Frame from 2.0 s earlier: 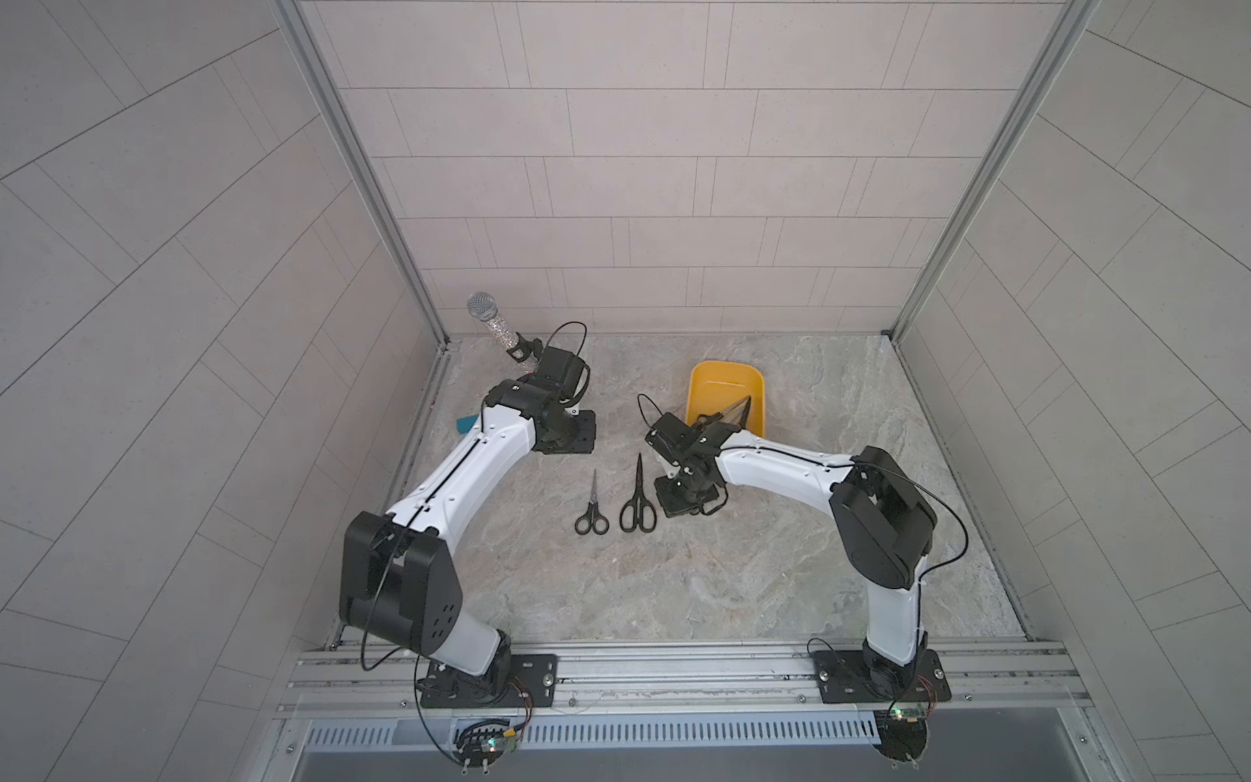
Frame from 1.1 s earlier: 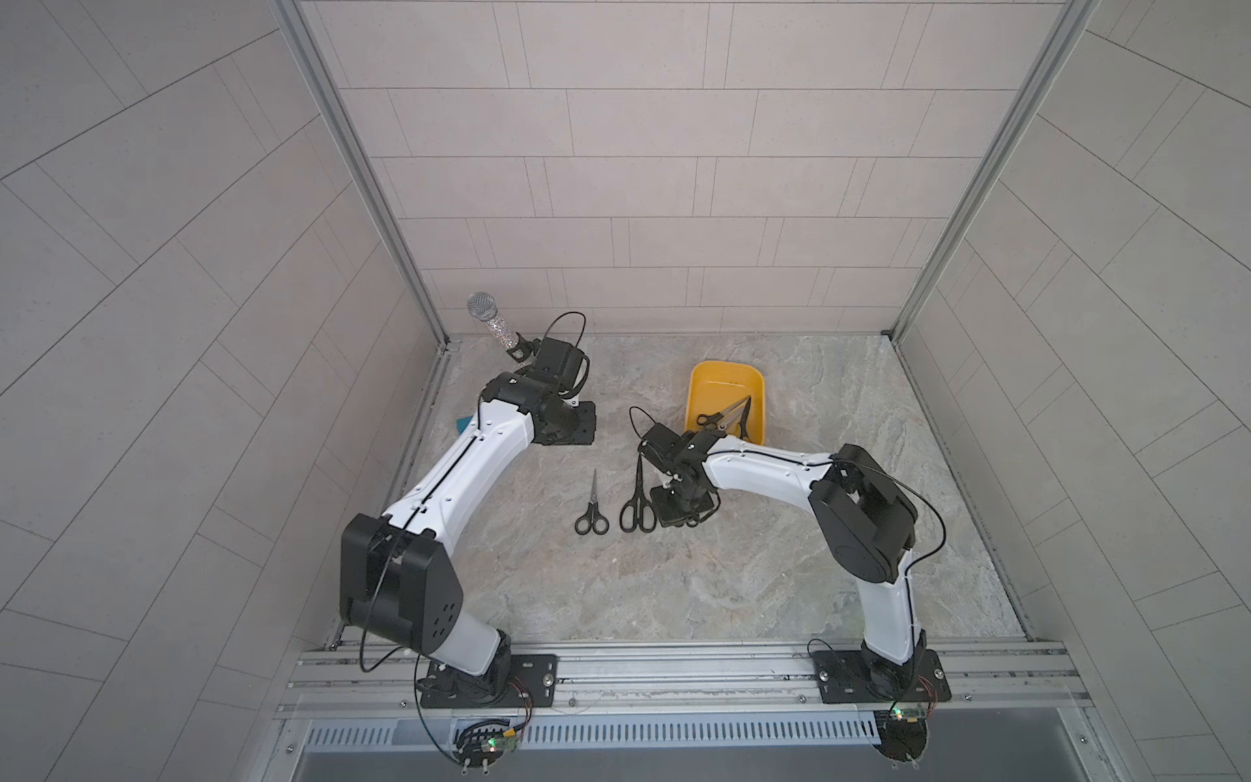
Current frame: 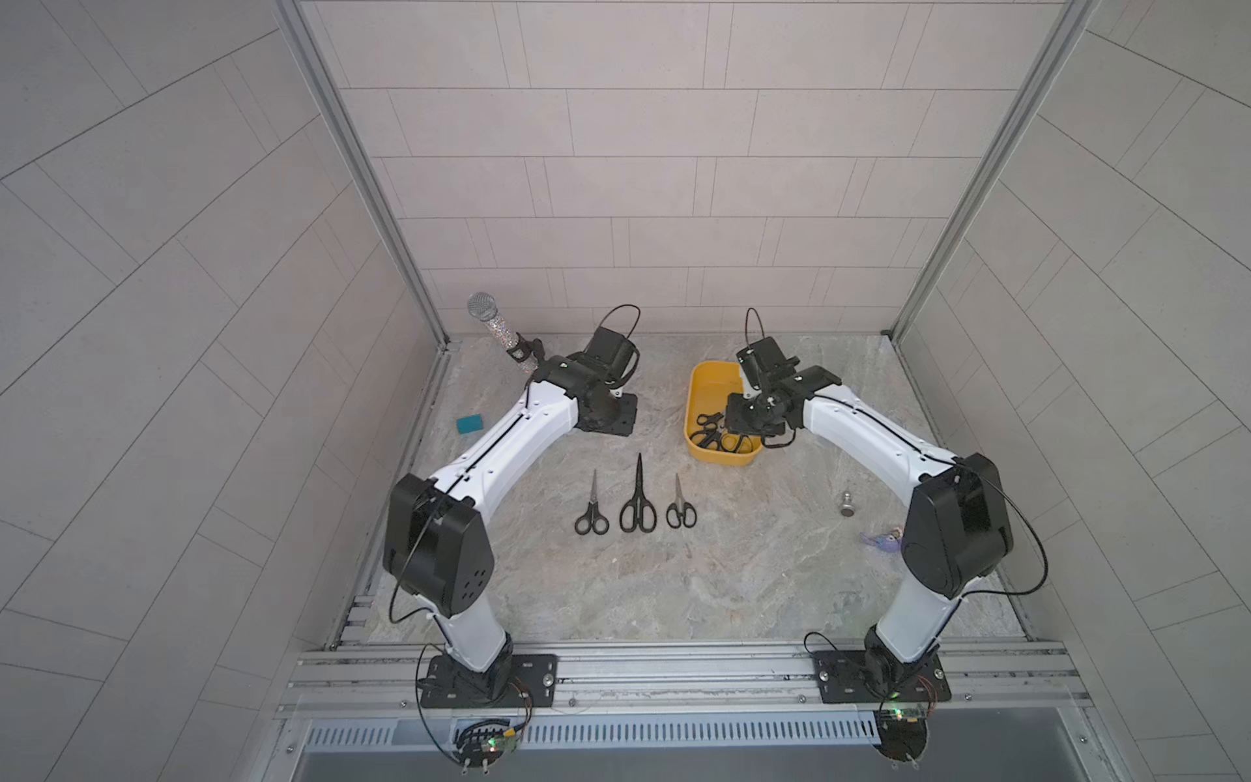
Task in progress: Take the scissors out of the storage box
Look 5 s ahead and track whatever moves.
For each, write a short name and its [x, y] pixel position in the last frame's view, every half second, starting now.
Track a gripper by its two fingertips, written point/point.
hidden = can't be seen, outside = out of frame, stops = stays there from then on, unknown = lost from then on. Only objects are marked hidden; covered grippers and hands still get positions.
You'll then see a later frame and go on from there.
slim barber scissors: [719, 428] [719, 428] [723, 438] [716, 443] [713, 446] stops
large black-handled steel scissors: [721, 416] [721, 416] [725, 425] [718, 430] [713, 432] stops
left gripper: [629, 432]/[635, 399] [667, 432]/[678, 404] [701, 444]/[718, 422] [704, 451]/[722, 436] [708, 454]/[723, 440] [707, 453]/[723, 438] [703, 438]/[721, 419] [700, 440]/[717, 423] [698, 448]/[715, 434] stops
right gripper: [729, 428]/[731, 399] [748, 421]/[757, 416] [752, 430]/[762, 430] stops

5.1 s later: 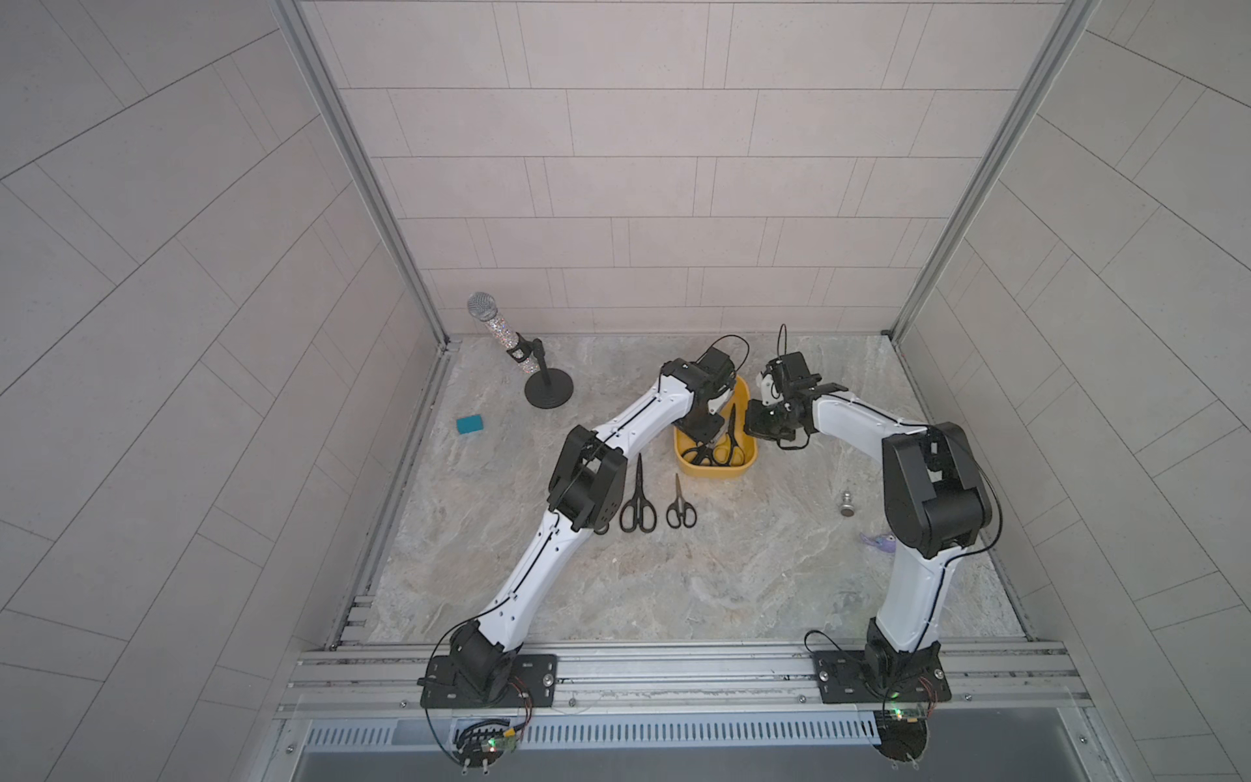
yellow storage box: [715, 424] [725, 409] [736, 399] [741, 396] [743, 395] [743, 395] [743, 395] [740, 395] [737, 396] stops
slim barber scissors: [706, 444] [713, 426] [718, 441] [719, 478] [721, 499] stops
large black-handled steel scissors: [706, 438] [717, 428] [727, 420] [733, 419] [735, 418] [735, 418] [735, 418] [733, 419] [729, 420] stops
yellow and black scissors: [731, 438] [741, 426] [751, 420] [755, 419] [756, 418] [756, 418] [756, 418] [754, 417] [749, 416] stops
left gripper: [702, 444]/[710, 438] [708, 422]/[715, 418] [716, 451]/[724, 448] [717, 491]/[725, 490] [719, 512]/[727, 512] [721, 517]/[730, 517] [715, 513]/[736, 514] [710, 488]/[734, 488] [707, 454]/[727, 451] [704, 421]/[720, 414] [708, 428]/[726, 422]
right gripper: [747, 426]/[754, 426] [754, 414]/[762, 414] [762, 407]/[770, 408] [768, 405]/[776, 407] [770, 405]/[778, 407] [770, 405]/[778, 407] [770, 405]/[778, 407] [768, 404]/[776, 406] [764, 404]/[772, 404] stops

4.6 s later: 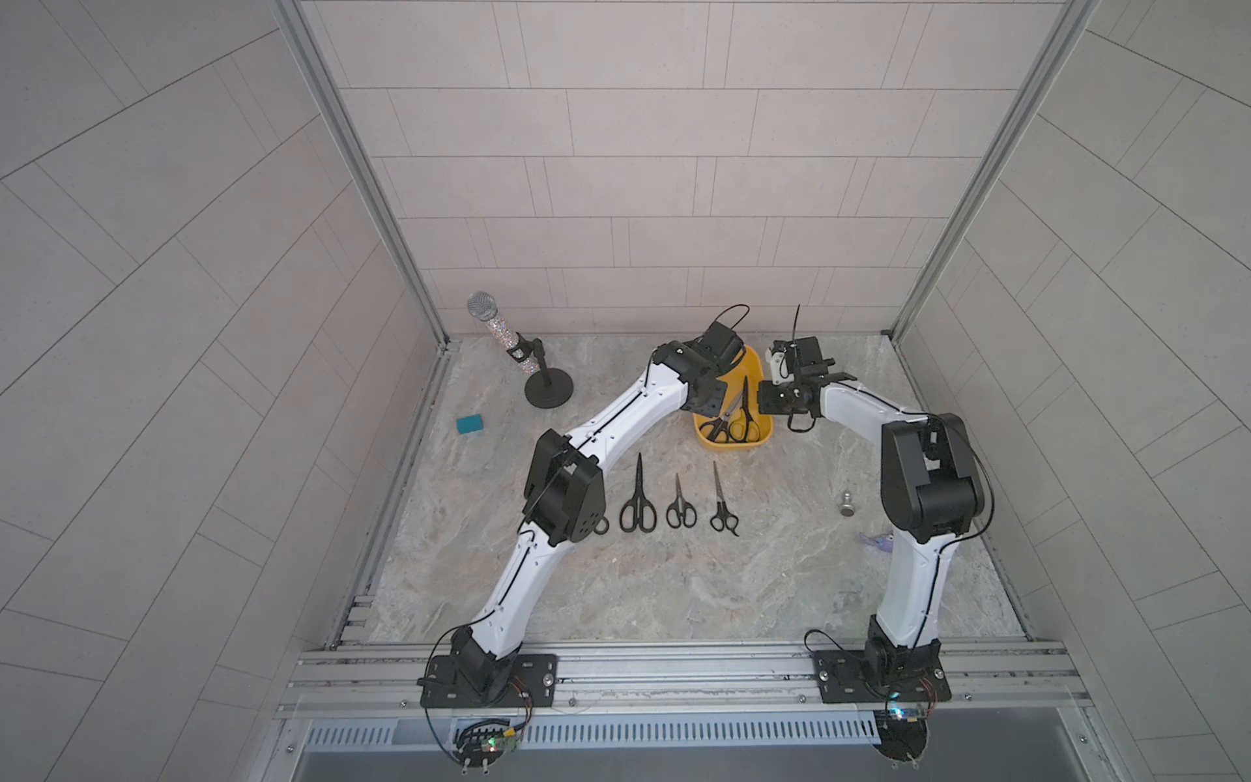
large black-handled steel scissors: [725, 420] [722, 423] [717, 425] [714, 426] [712, 423] [713, 413] [705, 399] [692, 385] [679, 383] [735, 454] [755, 489]
yellow and black scissors: [745, 414] [741, 416] [738, 417] [736, 418] [733, 417] [733, 410] [732, 405] [723, 399] stops
left gripper: [704, 416]/[719, 409] [708, 430]/[727, 424] [709, 441]/[731, 437] [706, 440]/[726, 438] [704, 437]/[719, 436] [706, 424]/[716, 426] [701, 410]/[709, 412] [688, 396]/[696, 398] [675, 393]/[683, 395] [731, 466]/[739, 466] [751, 502]/[759, 502]
right gripper: [760, 403]/[768, 403] [757, 405]/[765, 405] [753, 407]/[760, 407] [751, 407]/[758, 407] [752, 405]/[760, 405] [754, 399]/[761, 399] [753, 395]/[762, 393] [752, 385]/[761, 375] [767, 380]/[775, 357] [801, 427]/[809, 398] [794, 419]/[802, 390]

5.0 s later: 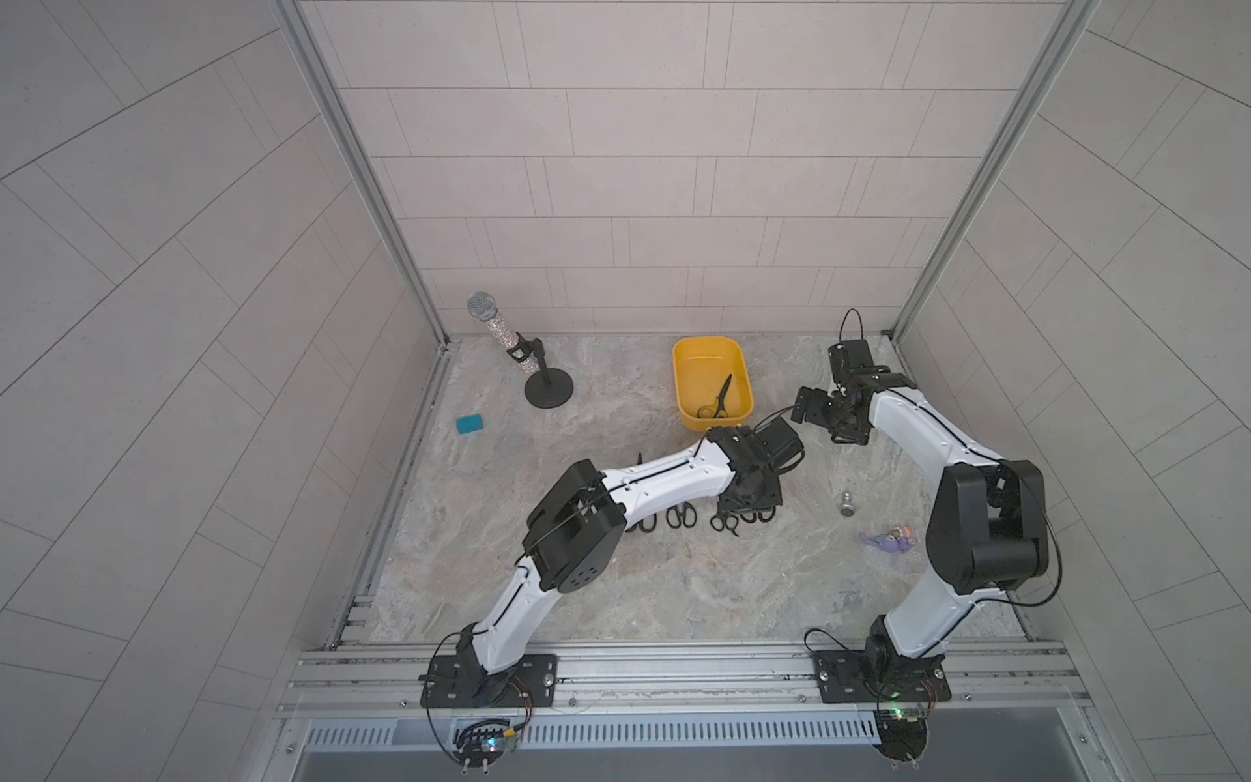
left gripper: [753, 504]/[760, 504] [756, 511]/[764, 511] [757, 515]/[769, 515] [752, 512]/[774, 510] [733, 490]/[760, 486] [671, 439]/[700, 430] [612, 435]/[642, 427] [607, 445]/[639, 437] [606, 448]/[637, 440] [602, 449]/[633, 441] [596, 444]/[628, 434]
right gripper: [794, 418]/[801, 389] [792, 409]/[800, 379] [790, 403]/[798, 371] [786, 403]/[794, 371] [778, 399]/[785, 367] [745, 391]/[755, 369] [711, 399]/[736, 407] [703, 396]/[729, 405] stops

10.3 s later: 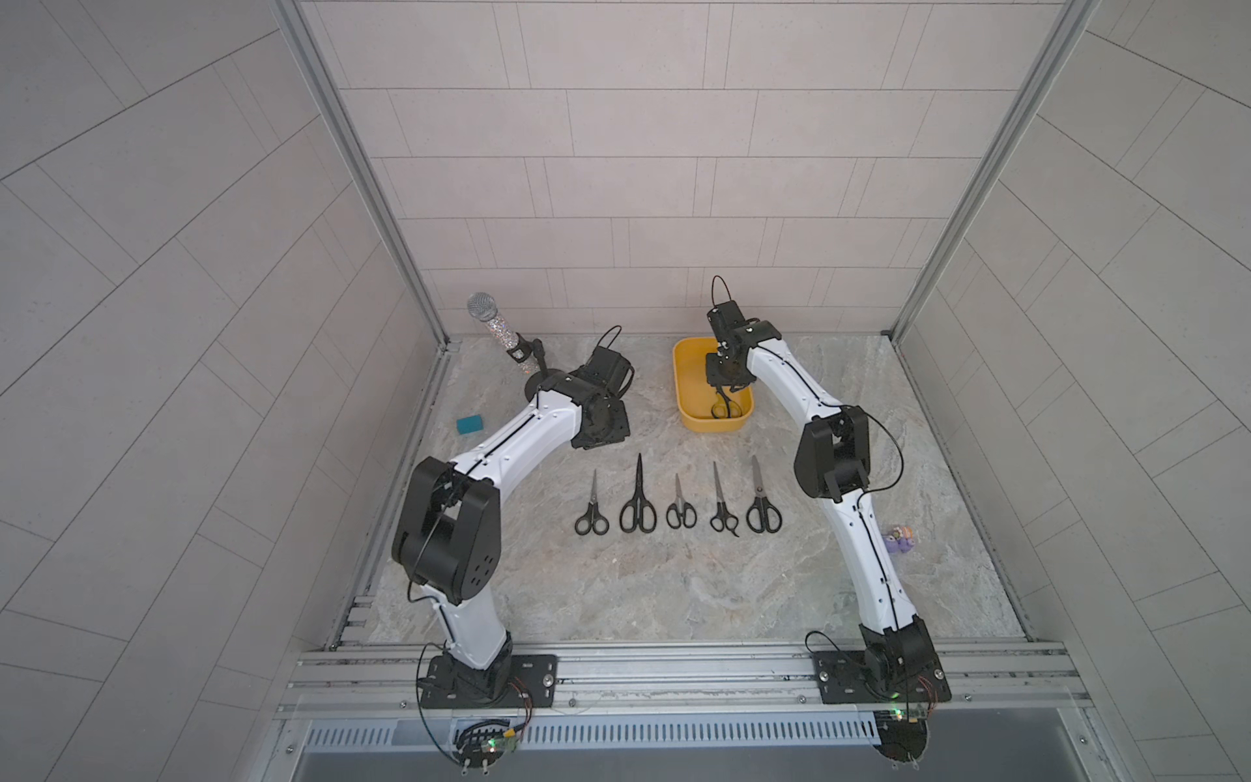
yellow and black scissors: [723, 399] [725, 399] [722, 399] [718, 393] [756, 407] [799, 478] [807, 496] stops
left gripper: [596, 446]/[628, 436] [594, 448]/[625, 438] [591, 449]/[622, 440] [590, 451]/[622, 440] [589, 448]/[620, 437] [590, 441]/[620, 430] [589, 441]/[618, 430] [584, 442]/[613, 430] [580, 442]/[610, 429] [577, 442]/[607, 428] [597, 426]/[601, 398]
right gripper: [711, 381]/[733, 387] [711, 397]/[731, 399] [716, 397]/[728, 399] [716, 387]/[724, 389] [753, 401]/[761, 401] [795, 472]/[803, 472] [803, 492]/[811, 492] [800, 494]/[810, 494] [794, 494]/[811, 491] [787, 493]/[813, 488] [781, 433]/[785, 407]

